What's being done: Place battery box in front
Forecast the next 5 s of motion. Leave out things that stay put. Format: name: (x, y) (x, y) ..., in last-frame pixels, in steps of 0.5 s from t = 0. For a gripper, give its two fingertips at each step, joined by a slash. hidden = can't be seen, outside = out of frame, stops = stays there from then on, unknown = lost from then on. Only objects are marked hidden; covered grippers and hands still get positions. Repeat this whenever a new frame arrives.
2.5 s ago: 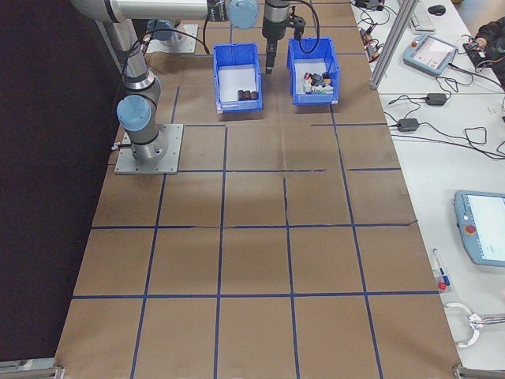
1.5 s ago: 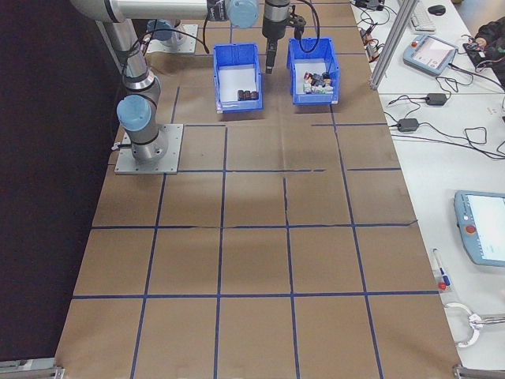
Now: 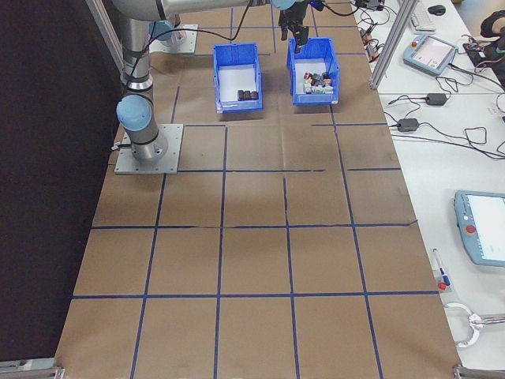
blue bin with dark batteries: (238, 77) (238, 77) (238, 77) (238, 77) (238, 77) (238, 77) (238, 77) (238, 77) (238, 77) (249, 68) (260, 59)
blue bin with multicolored buttons: (313, 71) (313, 71) (313, 71) (313, 71) (313, 71) (313, 71) (313, 71) (322, 71) (328, 73) (321, 91) (314, 110)
right gripper: (284, 40)/(297, 52) (284, 35)/(305, 42) (278, 38)/(300, 41) (277, 45)/(300, 46) (281, 54)/(303, 54) (285, 57)/(301, 57) (290, 59)/(298, 59) (297, 58)/(304, 58) (304, 59)/(308, 59) (294, 78)/(299, 78) (285, 96)/(289, 96)
left gripper: outside (230, 3)/(232, 14) (213, 16)/(225, 25) (204, 31)/(222, 36) (201, 47)/(223, 47) (202, 53)/(224, 53) (204, 59)/(225, 59) (206, 64)/(224, 63) (210, 67)/(225, 66) (223, 57)/(234, 57) (236, 47)/(243, 47)

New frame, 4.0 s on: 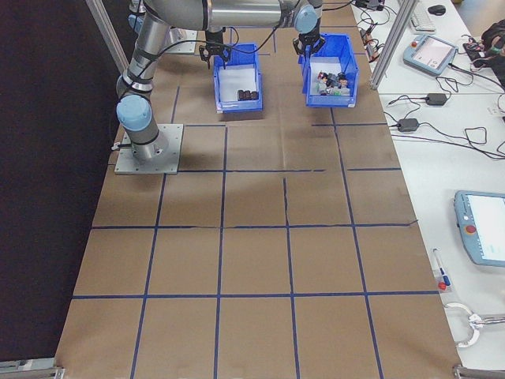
blue bin with dark batteries: (238, 77) (248, 69) (259, 60) (275, 53) (306, 49) (311, 57) (315, 67) (317, 74) stops
blue bin with multicolored buttons: (329, 71) (322, 90) (315, 108) (304, 123) (284, 127) (277, 127) (270, 127) (264, 124) (256, 114) (248, 104) (248, 93)
right gripper: (305, 58)/(309, 58) (295, 76)/(300, 76) (285, 94)/(290, 94) (273, 109)/(278, 109) (254, 113)/(258, 113) (246, 113)/(251, 113) (241, 113)/(245, 113) (235, 110)/(239, 110) (228, 100)/(233, 100) (222, 89)/(226, 89) (221, 78)/(226, 78)
left gripper: (209, 68)/(224, 67) (222, 58)/(233, 58) (235, 48)/(243, 48) (252, 40)/(257, 40) (281, 37)/(286, 37) (287, 46)/(292, 46) (291, 55)/(295, 55) (292, 60)/(298, 60) (284, 40)/(298, 41) (276, 20)/(297, 23) outside

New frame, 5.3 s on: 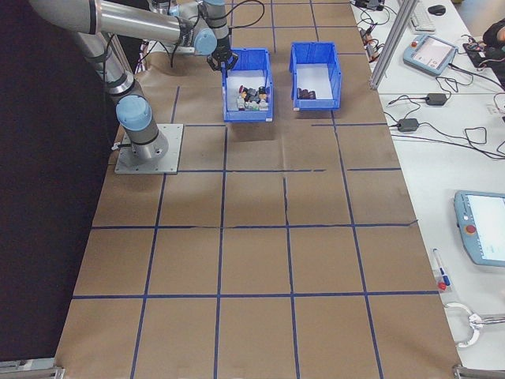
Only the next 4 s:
right gripper: (221, 71)/(226, 71) (220, 70)/(226, 70) (219, 70)/(227, 70) (223, 66)/(236, 66) (231, 60)/(253, 61) (254, 59)/(273, 67) (265, 60)/(277, 70) (272, 61)/(278, 72) (279, 62)/(279, 74)

